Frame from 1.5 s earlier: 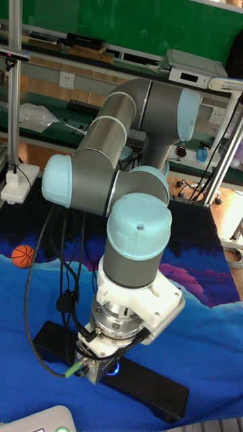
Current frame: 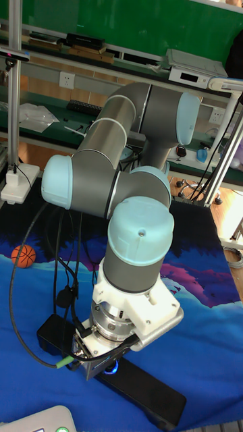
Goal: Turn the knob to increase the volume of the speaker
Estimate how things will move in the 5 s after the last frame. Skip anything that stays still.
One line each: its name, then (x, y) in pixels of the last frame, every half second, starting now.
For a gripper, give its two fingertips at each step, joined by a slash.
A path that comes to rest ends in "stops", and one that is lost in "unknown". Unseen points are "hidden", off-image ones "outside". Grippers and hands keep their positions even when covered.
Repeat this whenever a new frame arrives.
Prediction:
black speaker with knob: (110, 370) (109, 372) (107, 373) (107, 376) (106, 378) stops
robot gripper: (105, 368)/(114, 361) (103, 369)/(113, 363) (100, 370)/(112, 366) (99, 372)/(112, 369) (97, 375)/(112, 373) (96, 377)/(112, 376) (91, 376)/(115, 371) (87, 375)/(118, 366) (87, 376)/(119, 364) (91, 379)/(118, 364) (94, 382)/(117, 363)

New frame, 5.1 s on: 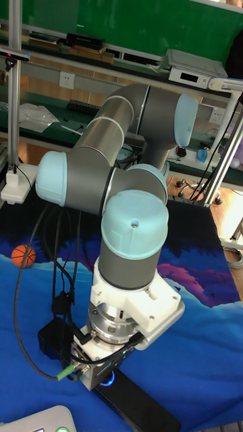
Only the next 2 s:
robot gripper: (95, 383)/(117, 363) (99, 381)/(113, 369) (105, 377)/(114, 369) (111, 371)/(120, 366) (117, 365)/(126, 363)

